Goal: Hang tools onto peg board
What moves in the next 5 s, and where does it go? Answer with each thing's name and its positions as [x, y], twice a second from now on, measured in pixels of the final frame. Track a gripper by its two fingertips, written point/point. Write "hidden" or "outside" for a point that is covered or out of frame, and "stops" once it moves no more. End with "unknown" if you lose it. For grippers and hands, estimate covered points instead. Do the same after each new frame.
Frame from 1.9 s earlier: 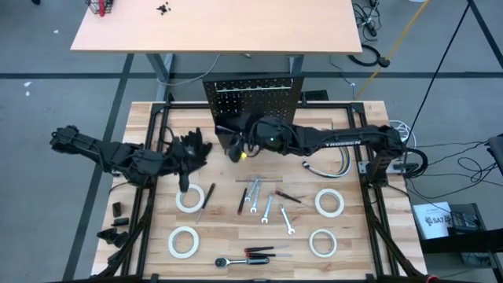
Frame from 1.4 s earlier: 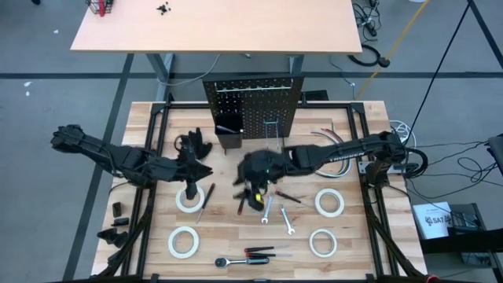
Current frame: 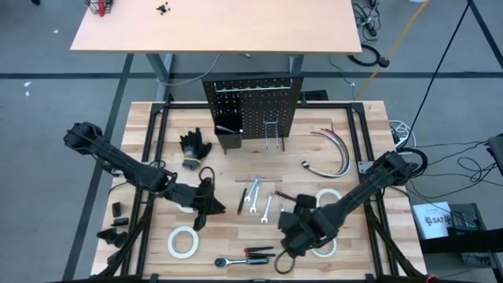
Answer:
robot's left gripper: [226, 209]/[225, 212] [222, 200]/[223, 203] [217, 195]/[218, 198] [203, 207]/[203, 210] [203, 202]/[203, 205] [209, 183]/[210, 186] [221, 178]/[224, 183] [223, 177]/[227, 183] [217, 180]/[222, 186] [210, 184]/[216, 190] [209, 187]/[214, 193]
robot's right gripper: [292, 229]/[294, 216] [300, 222]/[301, 209] [288, 221]/[289, 208] [256, 220]/[258, 209] [252, 218]/[257, 207] [277, 207]/[280, 195] [289, 197]/[290, 186] [280, 191]/[283, 181] [278, 188]/[282, 179] stops

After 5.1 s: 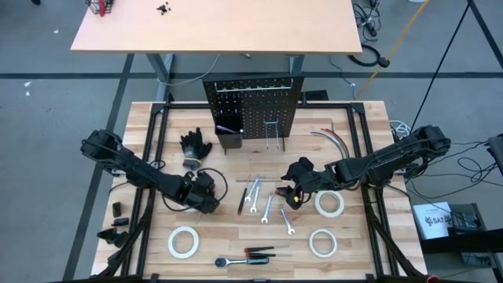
black screwdriver with red cap: [205, 203] hidden [227, 191] [235, 191] [234, 193] [235, 193] [235, 189] [236, 187] [236, 184] [237, 181] [237, 169]
robot's left gripper: [209, 187]/[214, 193] [216, 191]/[217, 192] [241, 183]/[241, 185] [245, 182]/[245, 185] [245, 188]/[245, 191] [244, 186]/[244, 189] [242, 181]/[241, 183] [242, 175]/[242, 177] [243, 174]/[242, 177] [243, 174]/[242, 177] [235, 169]/[235, 176]
robot's right gripper: [277, 188]/[281, 179] [277, 188]/[281, 179] [278, 196]/[282, 188] [270, 206]/[270, 197] [267, 204]/[265, 194] [257, 180]/[258, 165] [244, 183]/[244, 169] [239, 179]/[239, 166] [236, 176]/[237, 169] [236, 173]/[237, 171] [237, 170]/[238, 167]

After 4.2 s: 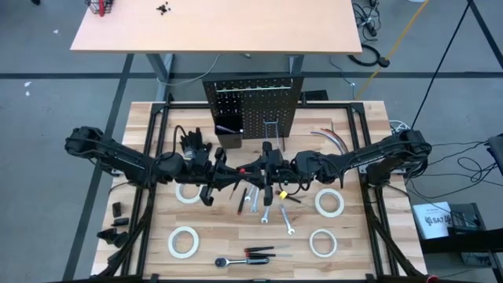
black screwdriver with red cap: [237, 183] [237, 180] [236, 156] [236, 126] [231, 127] [238, 130] stops
robot's left gripper: [243, 174]/[242, 177] [245, 174]/[244, 179] [222, 165]/[222, 171] [215, 168]/[216, 174] [216, 169]/[217, 175] [216, 169]/[217, 175] [223, 173]/[224, 179] [219, 222]/[217, 228] [229, 227]/[228, 233] [231, 223]/[230, 230] [233, 216]/[233, 223]
robot's right gripper: [236, 174]/[237, 170] [237, 173]/[237, 170] [234, 155]/[235, 152] [231, 117]/[233, 114] [226, 123]/[228, 119] [228, 129]/[234, 117] [255, 188]/[257, 175] [266, 209]/[267, 196] [279, 202]/[281, 191] [278, 197]/[281, 187] [283, 195]/[283, 193]

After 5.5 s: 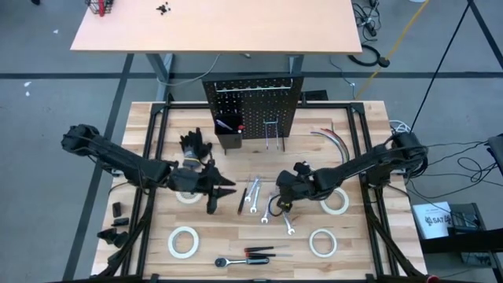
black screwdriver with red cap: hidden [282, 176] [269, 176] [256, 176] [244, 182] [243, 184] [247, 189] [248, 196] [247, 194] [246, 174] [245, 126]
robot's left gripper: [236, 184]/[236, 191] [235, 183]/[235, 189] [242, 191]/[240, 197] [249, 186]/[248, 193] [250, 188]/[249, 194] [250, 191]/[250, 192] [250, 198]/[250, 199] [248, 205]/[248, 206] [248, 204]/[248, 206] [238, 196]/[237, 203] [225, 189]/[226, 196]
robot's right gripper: [280, 186]/[281, 184] [269, 171]/[270, 169] [272, 156]/[271, 154] [254, 164]/[254, 163] [242, 170]/[242, 168] [239, 172]/[239, 170] [237, 190]/[236, 184] [241, 196]/[240, 188] [241, 190]/[241, 187] [242, 184]/[242, 181] [240, 117]/[241, 114]

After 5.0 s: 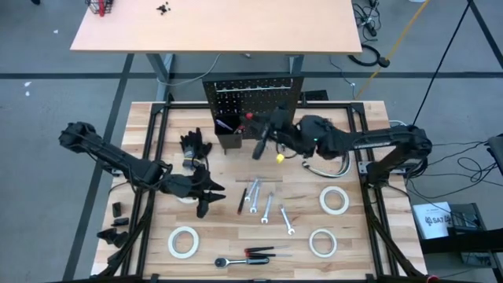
black screwdriver with red cap: [245, 126] [240, 127] [237, 129] [237, 133] stops
black screwdriver with red cap: [244, 197] [244, 197] [244, 197] [244, 197] [244, 197] [244, 197] [244, 197] [244, 197] [240, 194] [231, 187] [232, 184]
robot's left gripper: [225, 189]/[226, 196] [224, 190]/[225, 197] [224, 190]/[225, 197] [224, 190]/[225, 197] [228, 191]/[231, 197] [238, 200]/[241, 205] [239, 198]/[244, 202] [236, 201]/[240, 204] [226, 196]/[227, 197] [225, 186]/[226, 188] [225, 193]/[225, 195]
robot's right gripper: [240, 117]/[241, 114] [231, 115]/[233, 112] [229, 123]/[235, 115] [233, 130]/[239, 117] [259, 193]/[262, 181] [262, 188]/[267, 177] [269, 190]/[273, 179] [276, 196]/[277, 184] [271, 199]/[273, 187] [253, 205]/[255, 191] [244, 207]/[246, 194]

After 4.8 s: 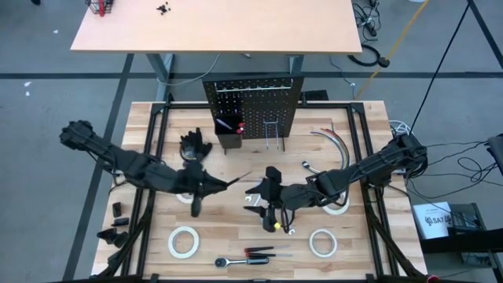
black screwdriver with red cap: [232, 182] [231, 187] [231, 183] [238, 187] [245, 190] [248, 189] [251, 189] [238, 162] [230, 130] [227, 125] [232, 133]
robot's left gripper: [227, 185]/[227, 187] [227, 190]/[227, 192] [229, 188]/[229, 188] [244, 193]/[244, 192] [245, 194]/[245, 194] [245, 194]/[244, 194] [230, 171]/[230, 174] [213, 166]/[213, 172] [214, 171]/[214, 177] [214, 171]/[214, 177] [214, 176]/[214, 183]
robot's right gripper: [244, 207]/[246, 194] [243, 207]/[244, 193] [249, 203]/[246, 194] [245, 191]/[242, 186] [244, 187]/[242, 183] [244, 188]/[244, 187] [261, 184]/[261, 183] [232, 158]/[232, 156] [225, 125]/[226, 124] [223, 122]/[226, 119] [222, 128]/[229, 115]

